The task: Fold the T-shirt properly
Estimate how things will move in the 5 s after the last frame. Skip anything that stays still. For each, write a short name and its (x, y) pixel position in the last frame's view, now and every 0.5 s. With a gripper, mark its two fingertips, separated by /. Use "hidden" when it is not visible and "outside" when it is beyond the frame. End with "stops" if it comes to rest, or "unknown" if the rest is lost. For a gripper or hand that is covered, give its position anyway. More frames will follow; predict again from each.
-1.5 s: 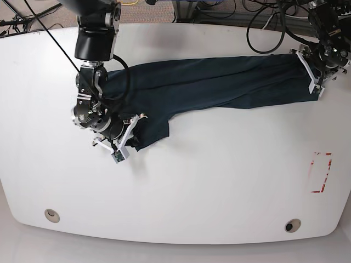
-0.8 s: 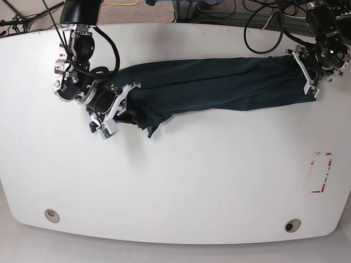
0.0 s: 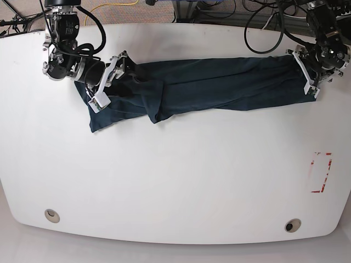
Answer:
robot's left gripper: (310, 79)/(296, 73) (310, 79)/(296, 73) (310, 79)/(296, 73) (310, 79)/(296, 73) (310, 79)/(296, 73) (310, 79)/(296, 73) (310, 79)/(296, 73) (310, 79)/(296, 73) (310, 79)/(296, 73) (311, 82)/(296, 76) (317, 98)/(292, 90)
robot's right gripper: (147, 83)/(133, 94) (127, 106)/(110, 116) (140, 104)/(126, 112) (149, 75)/(136, 86) (156, 57)/(144, 71) (135, 103)/(120, 113) (144, 113)/(137, 117) (170, 102)/(165, 107) (164, 106)/(158, 111) (117, 106)/(111, 109) (117, 99)/(111, 101)

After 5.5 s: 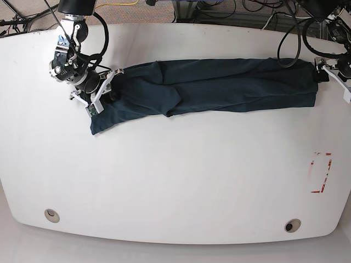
dark blue T-shirt: (196, 89) (196, 89) (196, 89) (196, 89) (194, 90) (180, 91) (171, 92) stops
robot's left gripper: (338, 86)/(316, 86) (328, 83)/(309, 85) (315, 87)/(297, 88) (303, 84)/(302, 84) (290, 96)/(288, 95) (245, 85)/(244, 83) (222, 92)/(220, 91) (210, 96)/(208, 95) (207, 102)/(191, 86) (196, 117)/(180, 97) (267, 123)/(247, 109)
robot's right gripper: (117, 99)/(112, 101) (117, 99)/(112, 102) (118, 99)/(112, 102) (118, 99)/(113, 102) (118, 99)/(113, 102) (119, 101)/(113, 103) (122, 101)/(116, 103) (124, 101)/(118, 103) (124, 101)/(118, 103) (126, 101)/(120, 103) (124, 106)/(115, 111)

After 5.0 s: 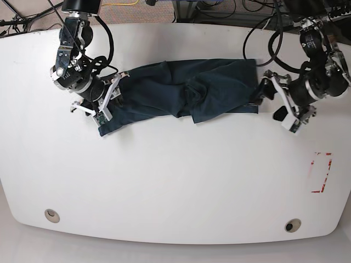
robot's left gripper: (267, 123)/(247, 109) (319, 114)/(298, 105) (337, 110)/(316, 103) (336, 107)/(314, 100) (335, 106)/(314, 100) (329, 107)/(308, 99) (314, 105)/(293, 95) (275, 105)/(256, 92) (233, 94)/(221, 86) (220, 77)/(217, 75) (231, 83)/(227, 81)
robot's right gripper: (124, 106)/(115, 111) (174, 98)/(150, 115) (203, 85)/(184, 101) (203, 84)/(187, 98) (193, 86)/(192, 86) (189, 78)/(189, 79) (179, 74)/(177, 75) (169, 75)/(156, 82) (113, 107)/(90, 112) (86, 126)/(65, 126) (93, 121)/(74, 119)

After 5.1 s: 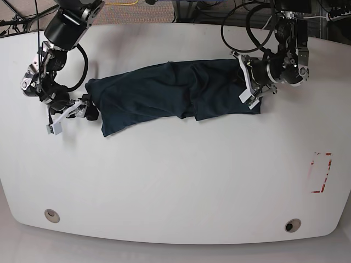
dark blue T-shirt: (173, 92) (179, 95) (182, 95) (173, 100) (173, 106) (176, 111) (181, 115) (189, 114) (189, 114) (191, 113) (199, 111)
robot's left gripper: (234, 86)/(230, 83) (241, 93)/(238, 90) (241, 93)/(238, 90) (231, 96)/(227, 93) (201, 107)/(193, 101) (189, 106)/(182, 99) (194, 109)/(186, 101) (208, 130)/(195, 121) (240, 111)/(228, 103) (230, 109)/(218, 102) (228, 109)/(217, 103)
robot's right gripper: (94, 121)/(75, 118) (120, 116)/(101, 115) (132, 108)/(122, 108) (117, 112)/(115, 112) (114, 125)/(112, 126) (153, 133)/(150, 134) (167, 133)/(165, 134) (166, 135)/(164, 137) (167, 136)/(165, 137) (176, 133)/(174, 134) (194, 128)/(192, 130)

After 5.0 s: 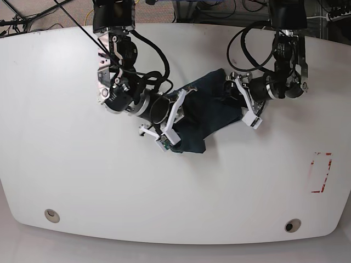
dark blue T-shirt: (200, 111) (201, 110) (201, 110) (200, 110) (200, 110) (201, 109) (207, 105) (209, 104) (209, 104) (207, 107) (203, 114)
robot's left gripper: (227, 109)/(216, 103) (224, 109)/(213, 103) (228, 108)/(217, 102) (234, 114)/(223, 108) (259, 128)/(247, 123) (322, 116)/(310, 115) (328, 110)/(316, 109) (271, 120)/(258, 113) (212, 110)/(201, 101) (216, 94)/(207, 88) (221, 107)/(213, 102)
robot's right gripper: (195, 128)/(193, 130) (212, 122)/(210, 123) (229, 106)/(210, 123) (235, 109)/(213, 131) (225, 107)/(206, 124) (225, 113)/(207, 127) (243, 86)/(228, 101) (228, 114)/(209, 130) (196, 137)/(195, 138) (192, 137)/(191, 137) (174, 132)/(174, 132)

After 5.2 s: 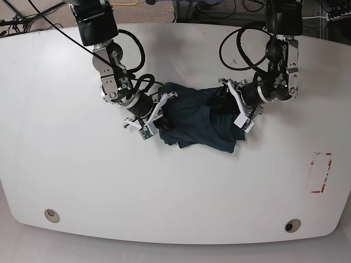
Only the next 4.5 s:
dark blue T-shirt: (201, 116) (197, 117) (197, 118) (200, 117) (199, 115) (201, 114) (204, 112) (205, 113) (205, 114) (224, 117)
robot's left gripper: (222, 114)/(214, 109) (222, 132)/(215, 126) (230, 152)/(222, 144) (209, 113)/(202, 104) (202, 97)/(195, 90) (228, 106)/(221, 98) (250, 126)/(243, 117) (223, 142)/(202, 133) (193, 124)/(173, 112) (221, 118)/(202, 109)
robot's right gripper: (170, 126)/(169, 127) (172, 102)/(172, 103) (176, 105)/(175, 105) (171, 123)/(170, 123) (168, 116)/(167, 116) (187, 98)/(187, 98) (185, 99)/(185, 100) (146, 119)/(146, 119) (133, 120)/(132, 120) (130, 113)/(129, 113)

